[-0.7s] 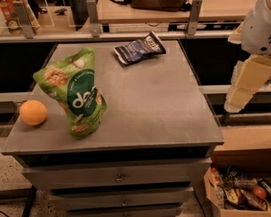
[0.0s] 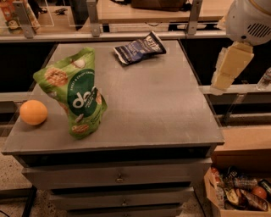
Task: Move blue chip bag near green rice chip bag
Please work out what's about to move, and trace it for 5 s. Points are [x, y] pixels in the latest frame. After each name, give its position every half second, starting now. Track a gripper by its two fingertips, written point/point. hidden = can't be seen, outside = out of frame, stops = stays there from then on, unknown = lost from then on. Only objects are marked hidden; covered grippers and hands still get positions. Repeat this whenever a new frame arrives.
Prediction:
robot gripper: [216, 93]/[214, 82] [210, 82]/[208, 73] [204, 72]/[202, 64] [193, 63]/[191, 56] [180, 54]/[179, 47] [166, 47]/[165, 41] [152, 46]/[151, 39] [143, 49]/[143, 42] [136, 50]/[136, 43] [130, 54]/[131, 46] [127, 58]/[129, 49]

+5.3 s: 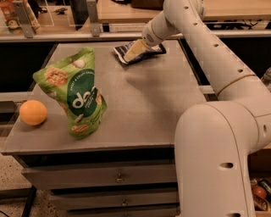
blue chip bag: [140, 49] [140, 49] [140, 49] [136, 50] [130, 52] [137, 49] [144, 45] [150, 45] [148, 53] [140, 60] [135, 64]
robot gripper: [126, 60]/[128, 51] [126, 62]/[128, 53] [127, 65]/[128, 56] [128, 64]/[130, 55] [130, 62]/[131, 56] [141, 52]/[141, 49] [148, 47]/[149, 43] [157, 46]/[158, 42] [156, 52]/[158, 48] [150, 60]/[152, 52] [146, 64]/[149, 55]

